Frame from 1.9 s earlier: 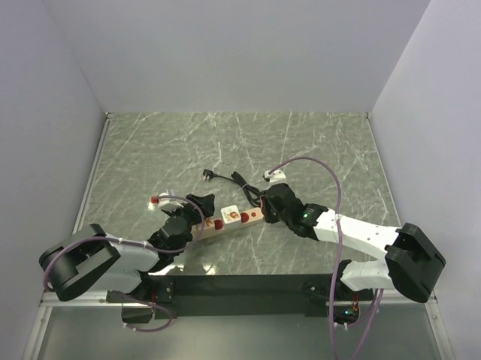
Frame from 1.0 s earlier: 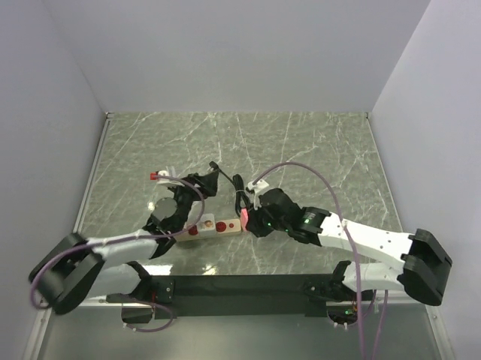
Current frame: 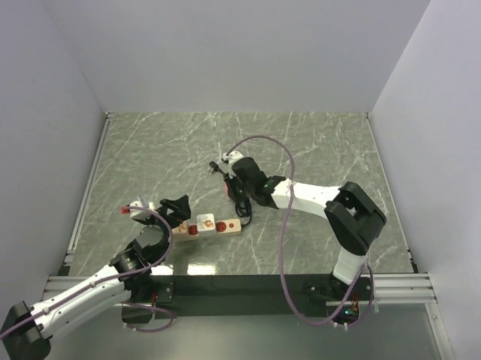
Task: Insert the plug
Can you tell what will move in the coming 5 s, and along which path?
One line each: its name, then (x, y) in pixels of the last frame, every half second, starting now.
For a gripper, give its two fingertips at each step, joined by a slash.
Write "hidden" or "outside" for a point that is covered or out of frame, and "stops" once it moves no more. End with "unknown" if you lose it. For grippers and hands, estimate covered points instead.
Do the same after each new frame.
beige power strip with red sockets: (206, 229) (206, 228) (210, 229) (213, 229) (215, 229) (218, 229) (223, 218) (232, 207) (240, 210) stops
pink square plug: (229, 191) (252, 177) (258, 171) (262, 166) (259, 166) (259, 165) (255, 166) (259, 181) (259, 197) (260, 214) (258, 225)
robot's left gripper: (165, 204)/(185, 195) (169, 209)/(190, 201) (172, 211)/(195, 204) (176, 220)/(200, 213) (178, 229)/(202, 222) (181, 229)/(199, 224) (188, 210)/(205, 210) (206, 185)/(220, 190) (223, 183)/(233, 194) (225, 184)/(234, 195) (220, 175)/(236, 192)
robot's right gripper: (230, 194)/(233, 192) (253, 182)/(256, 182) (262, 178)/(265, 178) (261, 171)/(265, 171) (256, 171)/(260, 170) (258, 171)/(262, 171) (255, 173)/(259, 172) (259, 192)/(263, 190) (265, 210)/(268, 207) (261, 218)/(264, 216) (262, 229)/(265, 227)

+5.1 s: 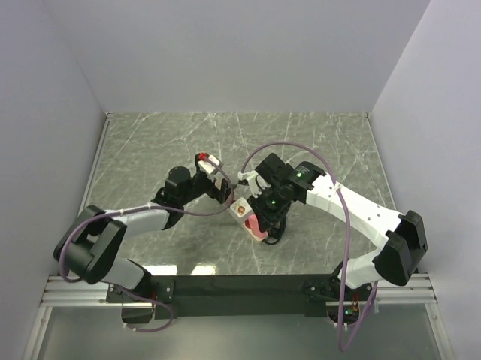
pink square plug: (257, 227) (254, 229) (249, 237) (249, 239) (255, 238) (253, 245) (250, 245) (255, 225) (254, 218) stops
robot's left gripper: (220, 168)/(236, 185) (228, 183)/(235, 210) (244, 210)/(237, 238) (256, 222)/(247, 245) (257, 232)/(254, 236) (253, 241)/(249, 245) (250, 242)/(246, 246) (255, 221)/(251, 225) (255, 216)/(252, 220) stops
robot's right gripper: (261, 230)/(264, 227) (260, 232)/(262, 229) (257, 241)/(258, 238) (256, 244)/(257, 240) (262, 240)/(264, 236) (263, 229)/(264, 228) (257, 225)/(265, 215) (249, 225)/(256, 212) (250, 223)/(255, 214) (249, 223)/(255, 213) (251, 227)/(259, 214)

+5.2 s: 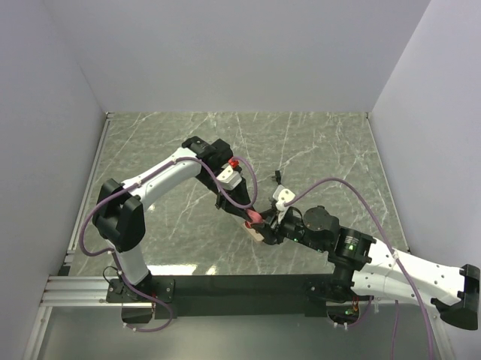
pink square plug: (255, 218) (258, 213) (262, 209) (260, 211) (258, 210) (256, 212) (253, 218) (255, 216) (258, 216) (257, 217) (255, 220)
robot's left gripper: (256, 216)/(253, 220) (258, 210)/(255, 214) (257, 187)/(242, 210) (242, 151)/(231, 178) (216, 101)/(232, 117) (201, 155)/(222, 158) (210, 163)/(231, 167) (221, 170)/(240, 177) (224, 173)/(244, 181) stops
robot's right gripper: (251, 224)/(257, 215) (254, 218)/(257, 214) (260, 215)/(263, 211) (259, 217)/(262, 213) (258, 220)/(262, 216) (254, 212)/(257, 209) (256, 224)/(259, 222) (257, 221)/(260, 218) (259, 218)/(262, 215) (256, 219)/(259, 216) (255, 221)/(258, 219)

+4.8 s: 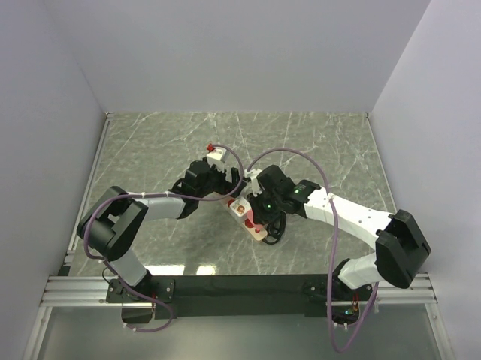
pink square plug: (255, 220) (255, 220) (255, 219) (255, 218) (254, 218) (253, 217) (252, 216) (253, 214) (255, 210) (261, 191) (256, 183)
robot's left gripper: (226, 175)/(245, 183) (227, 176)/(246, 184) (229, 179)/(247, 188) (229, 178)/(247, 188) (229, 178)/(247, 187) (229, 177)/(247, 187) (229, 177)/(247, 187) (229, 176)/(247, 186) (229, 174)/(248, 183) (223, 166)/(243, 174) (189, 148)/(212, 149)
robot's right gripper: (255, 221)/(258, 219) (255, 221)/(258, 219) (255, 221)/(258, 218) (256, 219)/(259, 217) (254, 219)/(257, 217) (253, 219)/(256, 217) (252, 219)/(255, 217) (251, 218)/(254, 216) (254, 215)/(257, 212) (260, 195)/(263, 194) (255, 183)/(258, 183)

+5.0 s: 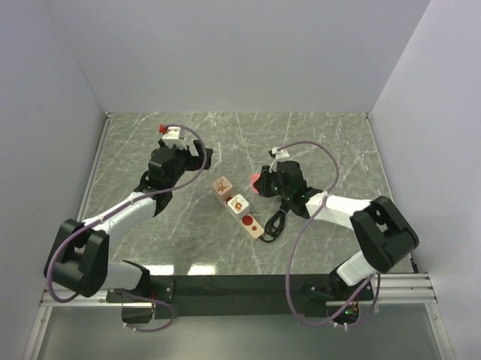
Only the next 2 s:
robot's left gripper: (188, 148)/(211, 150) (171, 153)/(196, 151) (166, 159)/(191, 156) (162, 162)/(187, 158) (155, 163)/(180, 156)
robot's right gripper: (255, 184)/(258, 183) (253, 180)/(256, 179) (249, 178)/(260, 177) (250, 176)/(269, 174) (270, 163)/(293, 162)

